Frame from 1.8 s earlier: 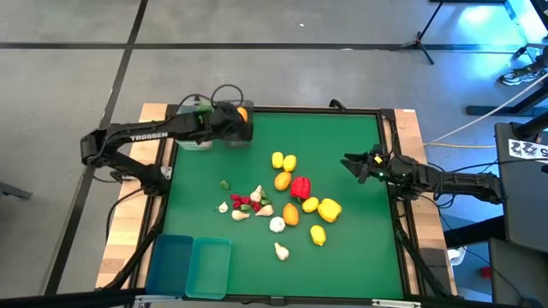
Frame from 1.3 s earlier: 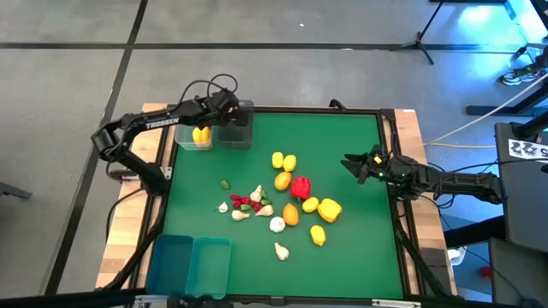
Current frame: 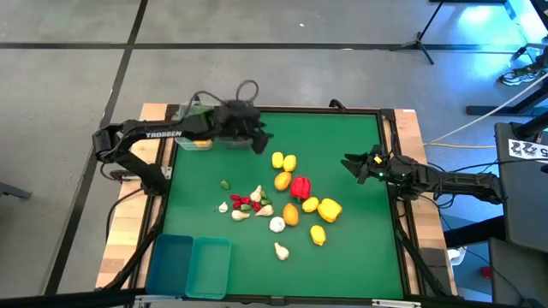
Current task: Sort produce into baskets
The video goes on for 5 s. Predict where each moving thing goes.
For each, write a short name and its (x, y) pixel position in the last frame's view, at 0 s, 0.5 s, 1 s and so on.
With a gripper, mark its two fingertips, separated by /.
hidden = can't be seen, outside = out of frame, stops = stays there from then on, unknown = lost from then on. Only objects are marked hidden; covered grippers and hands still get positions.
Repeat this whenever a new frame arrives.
yellow lemon: (277, 160) (277, 160) (277, 160) (277, 160) (277, 158) (276, 156) (271, 142) (267, 131) hidden hidden hidden
robot's left gripper: (266, 124)/(273, 134) (277, 147)/(285, 157) (273, 151)/(283, 158) (274, 153)/(284, 160) (269, 160)/(279, 166) (270, 161)/(276, 165) (274, 161)/(280, 164) (257, 130)/(264, 132) (235, 114)/(242, 114) (232, 115)/(238, 114) (230, 116)/(241, 115)

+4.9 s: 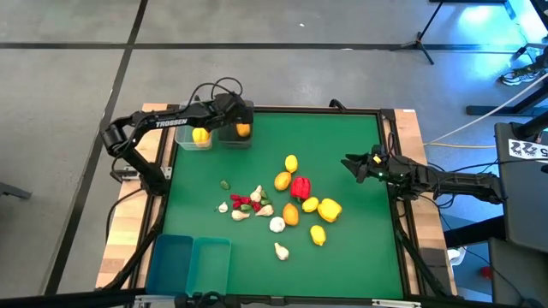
yellow lemon: (291, 163) (291, 163) (291, 163) (291, 163) (291, 163) (291, 163) (290, 163) (288, 159) (285, 138) hidden (247, 115)
robot's left gripper: (231, 116)/(240, 115) (247, 113)/(258, 114) (282, 131)/(288, 141) (291, 147)/(296, 157) (291, 147)/(298, 161) (295, 155)/(301, 169) (291, 156)/(297, 169) (290, 157)/(296, 167) (285, 131)/(294, 140) (248, 112)/(261, 116) (240, 105)/(253, 106)

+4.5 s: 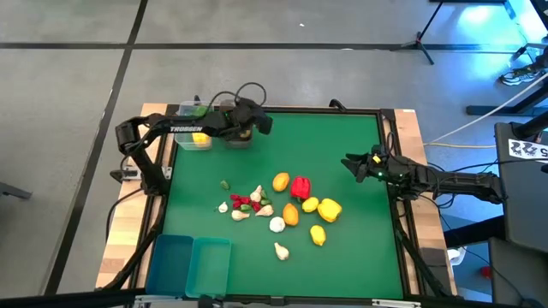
robot's left gripper: (248, 112)/(261, 116) (240, 105)/(253, 106) (242, 102)/(257, 105) (260, 109)/(273, 115) (279, 144)/(290, 157) (278, 168)/(289, 181) (277, 178)/(286, 189) (282, 164)/(290, 174) (237, 121)/(250, 124) (226, 122)/(239, 123) (233, 118)/(248, 123)

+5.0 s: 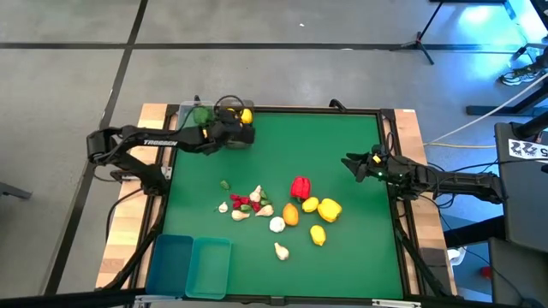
orange oval fruit: (290, 215) (290, 215) (290, 215) (290, 215) (290, 215) (288, 218) (291, 213) (292, 176) (270, 126) (242, 103) (234, 113)
robot's left gripper: (233, 118)/(248, 123) (277, 152)/(281, 168) (301, 190)/(295, 207) (299, 209)/(288, 223) (301, 209)/(291, 223) (295, 215)/(285, 228) (295, 213)/(287, 225) (299, 182)/(297, 194) (267, 107)/(275, 117) (236, 103)/(248, 107) (231, 102)/(244, 107)

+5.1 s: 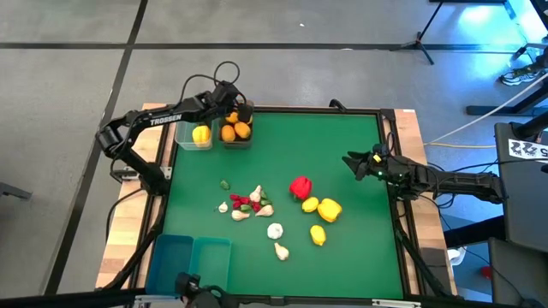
red bell pepper: (301, 187) (301, 187) (301, 187) (301, 187) (301, 187) (301, 186) (301, 181) (302, 176) stops
yellow bell pepper: (330, 210) (330, 210) (330, 210) (330, 209) (330, 208) (333, 205) (341, 198) (348, 191) (353, 187) stops
robot's left gripper: (230, 102)/(245, 107) (263, 112)/(272, 121) (294, 152)/(296, 170) (311, 184)/(313, 202) (314, 192)/(317, 210) (315, 192)/(323, 207) (309, 195)/(317, 210) (309, 197)/(316, 208) (311, 175)/(319, 185) (268, 125)/(279, 132) (242, 112)/(253, 116)

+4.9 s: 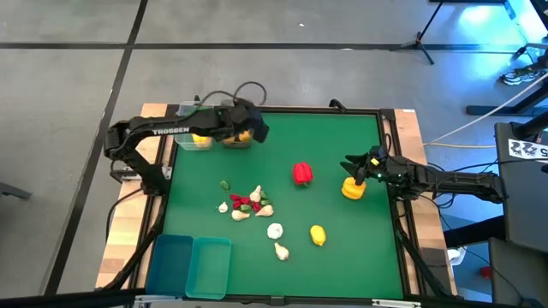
robot's left gripper: (246, 116)/(257, 121) (228, 100)/(239, 103) (228, 104)/(240, 108) (239, 108)/(251, 115) (303, 158)/(304, 175) (325, 200)/(324, 217) (330, 214)/(329, 231) (329, 218)/(328, 235) (335, 210)/(338, 226) (335, 205)/(340, 222) (330, 217)/(332, 240)

